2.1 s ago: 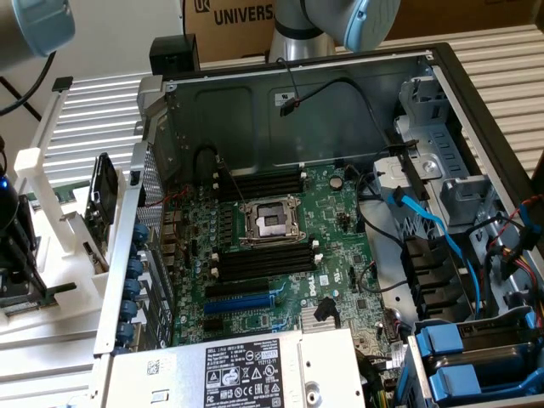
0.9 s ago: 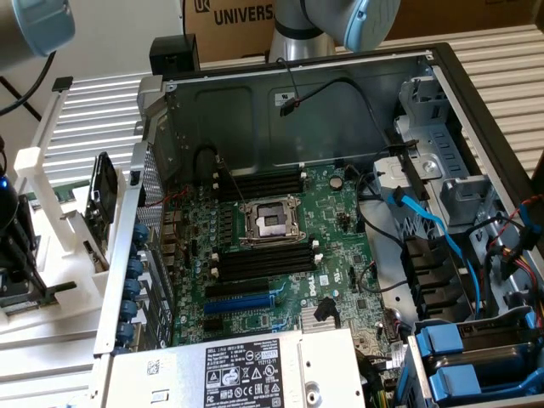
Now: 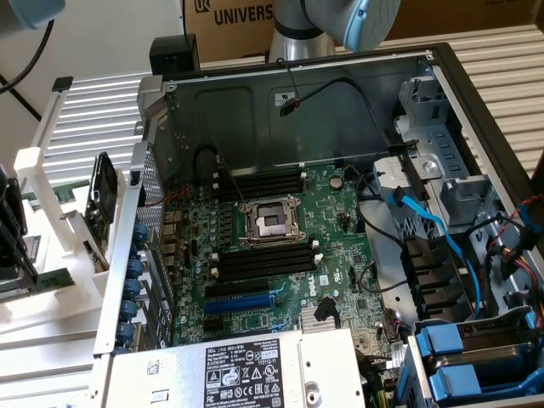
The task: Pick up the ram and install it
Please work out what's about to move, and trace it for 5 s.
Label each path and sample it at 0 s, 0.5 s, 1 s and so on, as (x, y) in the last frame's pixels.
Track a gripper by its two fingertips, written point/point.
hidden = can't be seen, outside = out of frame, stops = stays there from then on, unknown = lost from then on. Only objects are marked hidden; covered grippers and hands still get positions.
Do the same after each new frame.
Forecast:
green RAM stick: (17, 286) (14, 282) (10, 274) (4, 264) (1, 246) (0, 223) (0, 192) (0, 167) (0, 148) (2, 142) (4, 136)
black robot gripper: (27, 285)/(27, 280) (24, 279)/(24, 275) (19, 272)/(19, 268) (12, 261)/(12, 257) outside outside outside outside outside outside (10, 128)/(11, 124)

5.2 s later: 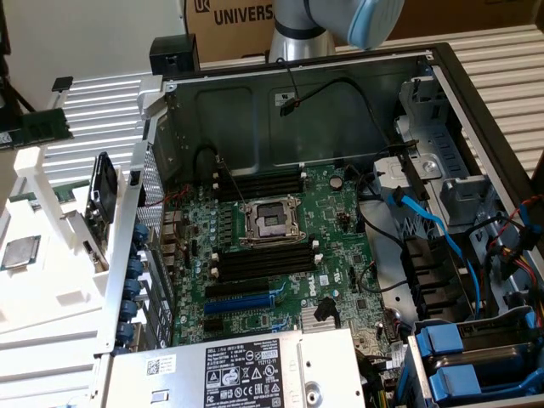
green RAM stick: (4, 133) (22, 130) (45, 125) (68, 120) (89, 116) (107, 114) (124, 111) (141, 109) (157, 107) (172, 105) (185, 103)
black robot gripper: (10, 128)/(11, 124) (30, 125)/(30, 120) (54, 120)/(55, 115) (80, 115)/(81, 111) (102, 112)/(103, 108) (121, 109)/(122, 104) (139, 106)/(139, 102) (156, 104)/(156, 100) (173, 102)/(173, 98) (188, 101)/(188, 96) (200, 99)/(200, 95)

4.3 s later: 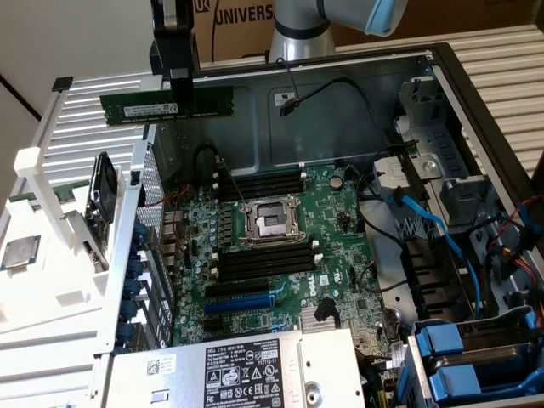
green RAM stick: (167, 105) (180, 104) (192, 102) (205, 101) (216, 100) (222, 99) (230, 102) (240, 105) (246, 110) stops
black robot gripper: (184, 101)/(184, 97) (196, 100)/(196, 95) (208, 98)/(208, 94) (220, 97)/(220, 92) (230, 96)/(230, 92) (236, 95)/(236, 91) (244, 97)/(244, 93) (253, 101)/(253, 97) (260, 107)/(260, 103) stops

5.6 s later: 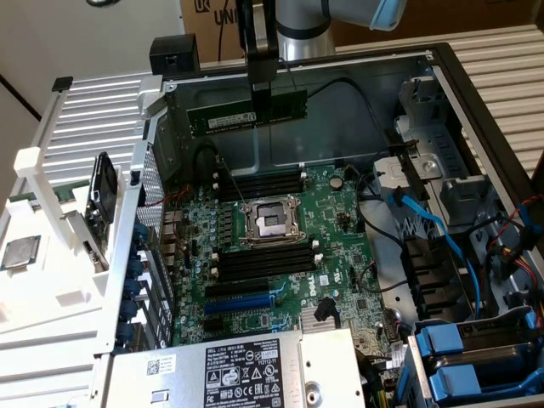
green RAM stick: (248, 114) (249, 118) (249, 122) (250, 126) (251, 130) (252, 131) (252, 132) (254, 135) (256, 140) (258, 145) (259, 154)
black robot gripper: (263, 110)/(263, 106) (263, 114)/(263, 110) (263, 118)/(263, 114) (264, 122)/(264, 118) (264, 126)/(264, 122) (265, 127)/(265, 122) (266, 127)/(266, 123) (267, 130)/(267, 126) (269, 136)/(269, 132) (270, 141)/(270, 137) (271, 150)/(271, 145)

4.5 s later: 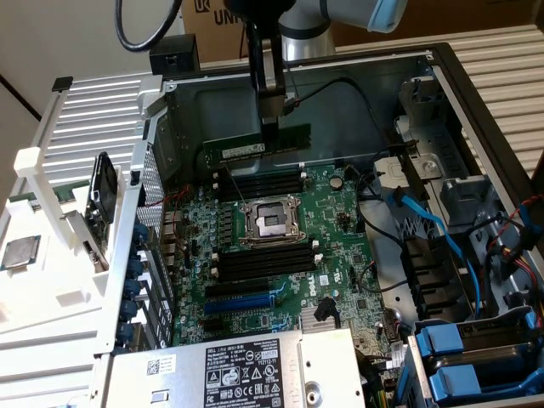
green RAM stick: (258, 145) (259, 154) (260, 162) (262, 170) (262, 176) (263, 183) (263, 189) (264, 194) (265, 201) (266, 207) (266, 213)
black robot gripper: (270, 141)/(270, 137) (271, 150)/(271, 145) (273, 158)/(273, 154) (274, 167)/(274, 162) (274, 172)/(274, 168) (274, 179)/(274, 175) (275, 185)/(275, 181) (275, 191)/(275, 187) (276, 198)/(276, 193) (277, 205)/(277, 200) (277, 210)/(277, 206)

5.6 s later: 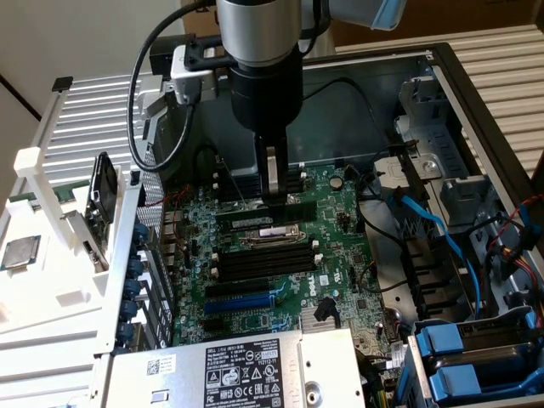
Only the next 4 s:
green RAM stick: (267, 218) (268, 223) (268, 227) (268, 232) (268, 237) (269, 240) stops
black robot gripper: (277, 216)/(277, 212) (277, 220)/(277, 216) (277, 225)/(277, 221) (278, 230)/(278, 226) (278, 235)/(278, 231) (279, 238)/(279, 234) (279, 240)/(279, 235) stops

